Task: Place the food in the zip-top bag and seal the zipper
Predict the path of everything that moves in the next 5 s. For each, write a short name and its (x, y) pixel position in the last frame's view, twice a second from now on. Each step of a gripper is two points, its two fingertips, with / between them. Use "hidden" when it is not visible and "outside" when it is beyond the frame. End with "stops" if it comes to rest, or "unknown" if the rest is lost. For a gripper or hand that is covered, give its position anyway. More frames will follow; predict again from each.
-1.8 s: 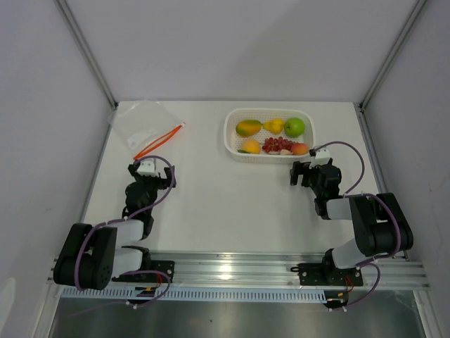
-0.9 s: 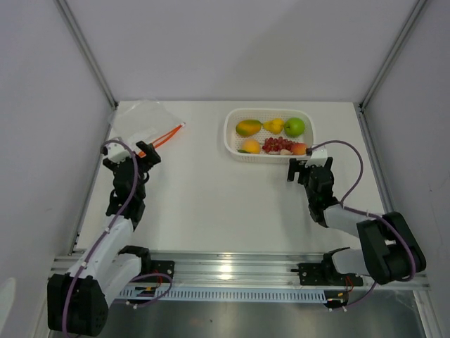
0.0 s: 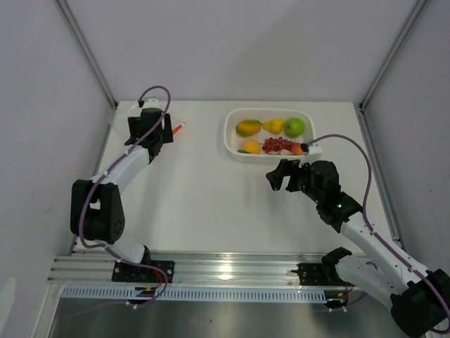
clear zip-top bag with orange zipper: (146, 127) (146, 127) (146, 127) (143, 126) (142, 129) (142, 134) (165, 153) (182, 179) (184, 191) (183, 194) (187, 196)
robot's left gripper: (140, 137)/(163, 134) (142, 131)/(161, 139) (151, 127)/(166, 139) (150, 122)/(163, 133) (150, 126)/(153, 129) (153, 133)/(153, 133) (181, 143)/(181, 143) (209, 181)/(209, 181) (208, 184)/(208, 184) stops
robot's right gripper: (267, 174)/(288, 172) (272, 182)/(292, 177) (272, 188)/(291, 182) (271, 189)/(291, 183) (271, 188)/(291, 183) (275, 183)/(297, 184) (264, 178)/(286, 179) (221, 183)/(239, 180) (206, 189)/(222, 185) (207, 198)/(224, 192) (211, 201)/(222, 197)

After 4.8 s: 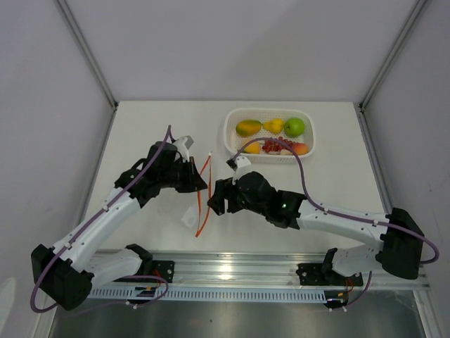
clear zip-top bag with orange zipper: (183, 196) (192, 196) (199, 197) (194, 202) (192, 199) (192, 201) (192, 204) stops
orange with green leaf: (251, 147) (251, 147) (251, 147) (251, 147) hidden (251, 147) (251, 147) (252, 147) (255, 149) (234, 168) (223, 201)
robot's left gripper: (207, 186)/(207, 186) (204, 191)/(204, 191) (196, 200)/(196, 200) (204, 197)/(204, 197) (205, 188)/(205, 188) (207, 191)/(207, 191) (207, 194)/(207, 194) stops
robot's right gripper: (208, 202)/(224, 196) (219, 195)/(219, 195) (234, 187)/(234, 187) (218, 189)/(226, 185) (245, 148)/(266, 148) (246, 128)/(267, 130) (244, 141)/(263, 142) (243, 147)/(259, 148) (247, 148)/(263, 149) (232, 169)/(247, 162) (221, 205)/(233, 196)

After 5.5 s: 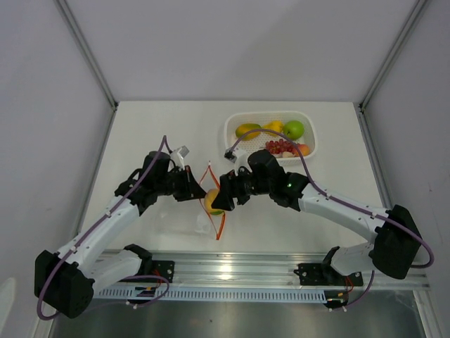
clear zip-top bag with orange zipper: (191, 205) (201, 203) (201, 204) (204, 204) (204, 203) (212, 196) (215, 194) (213, 196) (211, 199) stops
robot's right gripper: (213, 205)/(224, 196) (217, 201)/(231, 193) (216, 202)/(229, 194) (214, 202)/(231, 192) (214, 197)/(232, 187) (240, 164)/(262, 160) (267, 147)/(290, 149) (275, 132)/(298, 136) (286, 126)/(306, 133) (285, 126)/(303, 136) (286, 126)/(302, 135)

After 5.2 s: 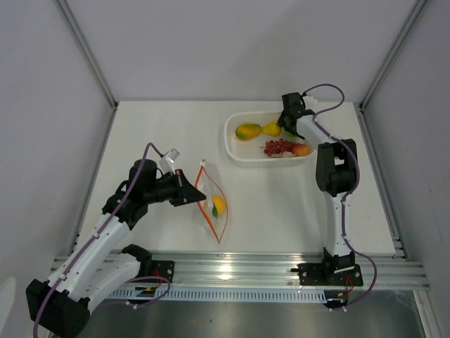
orange with green leaf: (217, 205) (218, 205) (218, 205) hidden hidden hidden (199, 210) (197, 211) stops
green apple: (293, 130) hidden hidden (234, 178) (215, 201) (217, 198) (222, 200) (224, 210) (216, 210) stops
robot's right gripper: (286, 126)/(302, 134) (284, 134)/(301, 141) (265, 136)/(286, 138) (231, 196)/(243, 179) (212, 220)/(222, 203) (217, 206)/(232, 192) (217, 210)/(231, 195) (215, 213)/(232, 195) (219, 201)/(239, 185) (254, 132)/(278, 132) (274, 128)/(295, 134)

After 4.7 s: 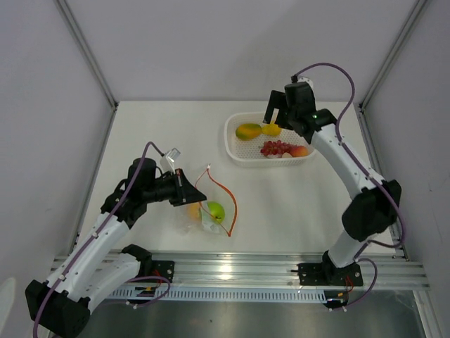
red-orange peach: (299, 151) (299, 151) (299, 151) (297, 152) (296, 153) (295, 153) (295, 153) (294, 153) (294, 144) (266, 163) (234, 195)
robot's right gripper: (266, 118)/(290, 123) (279, 132)/(299, 138) (292, 147)/(310, 151) (295, 149)/(307, 152) (296, 149)/(305, 151) (290, 144)/(310, 149) (287, 150)/(306, 154) (288, 152)/(302, 155) (288, 142)/(302, 145) (263, 146)/(279, 145) (227, 198)/(238, 188)

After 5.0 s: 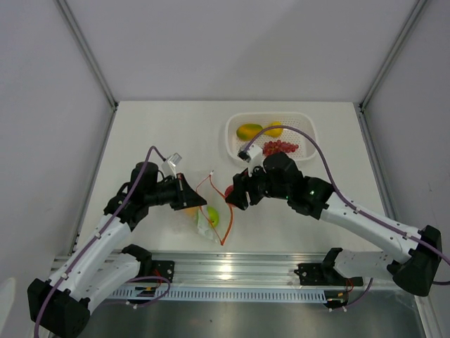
clear zip-top bag with orange zipper: (207, 208) (207, 209) (205, 210) (204, 210) (204, 211) (205, 209) (211, 199) (209, 200) (205, 204) stops
orange with green leaf: (191, 209) (191, 209) (190, 214) (189, 215) (189, 215) (192, 213) (204, 198) (198, 202) (187, 212) stops
green apple: (210, 215) (209, 217) (207, 218) (206, 218) (206, 218) (207, 217) (215, 209) (208, 217) (197, 229) stops
red-orange peach: (234, 194) (220, 203) (222, 207) (222, 211) (222, 212) (222, 212) (222, 214) (217, 218) (210, 223) stops
robot's left gripper: (206, 202)/(206, 202) (206, 202)/(206, 202) (205, 202)/(205, 202) (205, 202)/(205, 202) (205, 202)/(205, 202) (205, 203)/(205, 203) (201, 197)/(201, 197) stops
robot's right gripper: (227, 198)/(238, 188) (211, 209)/(221, 199) (206, 209)/(223, 195) (210, 198)/(229, 184) (222, 197)/(239, 188) (223, 195)/(224, 194) (225, 177)/(225, 177) (218, 187)/(223, 185) (214, 163)/(235, 153) (246, 113)/(271, 113) (269, 140)/(291, 142)

